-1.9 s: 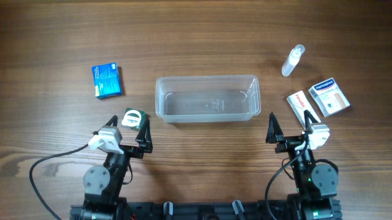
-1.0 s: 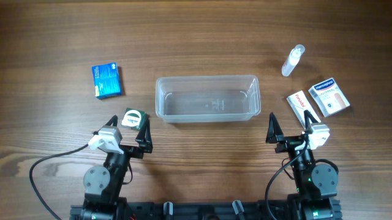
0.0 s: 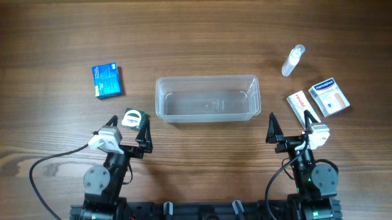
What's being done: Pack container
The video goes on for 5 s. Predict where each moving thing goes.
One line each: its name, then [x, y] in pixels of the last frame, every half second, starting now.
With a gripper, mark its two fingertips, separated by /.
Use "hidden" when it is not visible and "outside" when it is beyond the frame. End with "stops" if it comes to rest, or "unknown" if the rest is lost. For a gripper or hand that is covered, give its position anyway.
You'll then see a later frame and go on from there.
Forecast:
robot's right gripper: [273, 114]/[305, 111] [273, 114]/[305, 111] [273, 114]/[305, 111] [273, 114]/[305, 111] [273, 114]/[305, 111] [276, 109]/[310, 107] [288, 88]/[320, 83] [332, 79]/[368, 72] [314, 94]/[343, 88] [319, 93]/[348, 93] [320, 99]/[342, 104]

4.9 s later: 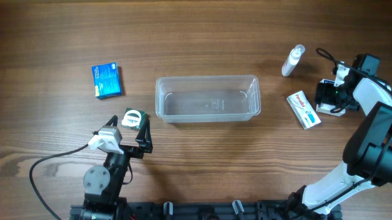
white Hansaplast box: [333, 98] [334, 74] [260, 69] [189, 82] [179, 92] [179, 96] [181, 96] [184, 94] [185, 94] [186, 91] [203, 87]
robot's right gripper: [317, 98]/[343, 102] [333, 85]/[352, 93] [246, 62]/[265, 64] [172, 88]/[190, 86] [171, 93]/[189, 92] [168, 99]/[186, 98] [177, 99]/[195, 96] [177, 96]/[195, 92] [177, 96]/[195, 92] [178, 95]/[196, 91] [195, 89]/[215, 86]

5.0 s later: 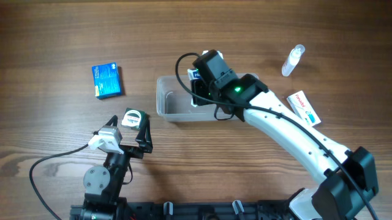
white Hansaplast box: [203, 87] [221, 95] [216, 99] [216, 99] [216, 99] [216, 99] [217, 99] [225, 98] [237, 98] stops
robot's right gripper: [195, 89]/[215, 86] [216, 99]/[237, 96] [225, 89]/[228, 89] [217, 96]/[217, 96] [215, 99]/[215, 98] [202, 92]/[202, 92] [200, 96]/[200, 96] [208, 95]/[208, 95] [224, 96]/[225, 96] [214, 85]/[228, 83] [300, 81]/[337, 86]

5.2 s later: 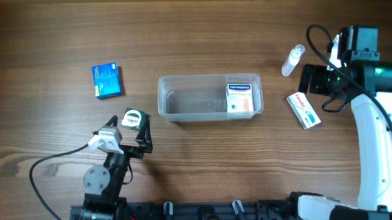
blue box: [107, 81] [107, 81] [107, 81] [107, 81] [107, 81] [107, 81] [107, 81] [104, 69] [178, 68] [230, 90] [222, 92]
robot's left gripper: [117, 116]/[147, 119] [116, 115]/[146, 118] [59, 96]/[103, 90] [93, 61]/[127, 60] [86, 68]/[115, 60] [93, 70]/[120, 66] [99, 82]/[120, 79] [96, 76]/[115, 73] [171, 59]/[192, 59] [220, 86]/[240, 88] [212, 86]/[232, 87]

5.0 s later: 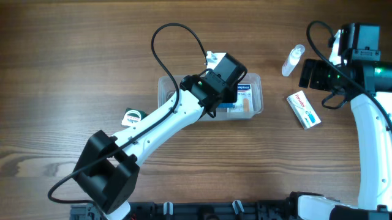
blue box: [222, 92] [221, 97] [218, 100] [217, 101] stops
robot's left gripper: [212, 86]/[232, 87] [212, 94]/[231, 93] [210, 99]/[229, 99] [210, 100]/[229, 100] [214, 98]/[219, 98] [91, 70]/[121, 50] [83, 71]/[112, 50] stops
robot's right gripper: [305, 75]/[342, 80] [305, 75]/[342, 80] [305, 75]/[342, 80] [305, 75]/[342, 80] [305, 75]/[342, 80] [305, 75]/[342, 80] [305, 75]/[342, 80] [305, 77]/[342, 82] [297, 88]/[330, 81] [294, 106]/[322, 99] [287, 113]/[312, 105]

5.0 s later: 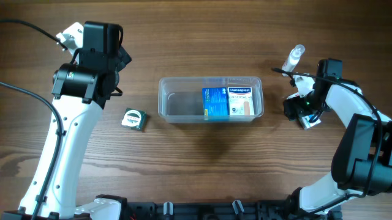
white Panadol box: [304, 110] [305, 110] [309, 108] [293, 81] [230, 83] [216, 89] [191, 95] stops
robot's right gripper: [287, 113]/[312, 105] [296, 108]/[312, 105] [301, 104]/[314, 102] [285, 77]/[295, 75] [212, 81]/[219, 71] [222, 95]/[225, 82] [219, 92]/[224, 80] [187, 97]/[190, 88] [208, 88]/[208, 88] [213, 93]/[213, 93] [211, 95]/[212, 95]

